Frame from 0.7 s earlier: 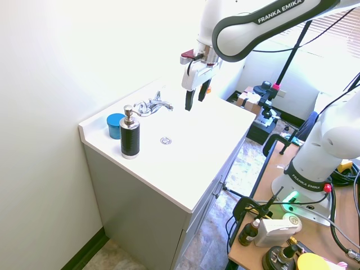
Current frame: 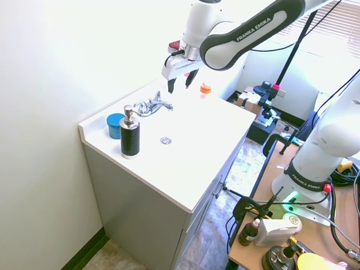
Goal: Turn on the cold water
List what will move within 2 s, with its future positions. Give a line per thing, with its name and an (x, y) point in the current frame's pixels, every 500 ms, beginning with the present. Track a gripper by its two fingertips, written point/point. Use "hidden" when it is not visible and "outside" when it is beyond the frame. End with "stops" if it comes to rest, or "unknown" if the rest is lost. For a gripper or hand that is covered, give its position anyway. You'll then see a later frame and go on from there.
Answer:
robot gripper: (171, 93)/(187, 86) (158, 84)/(175, 78) (160, 87)/(177, 81) (162, 90)/(179, 84) (164, 92)/(181, 87)

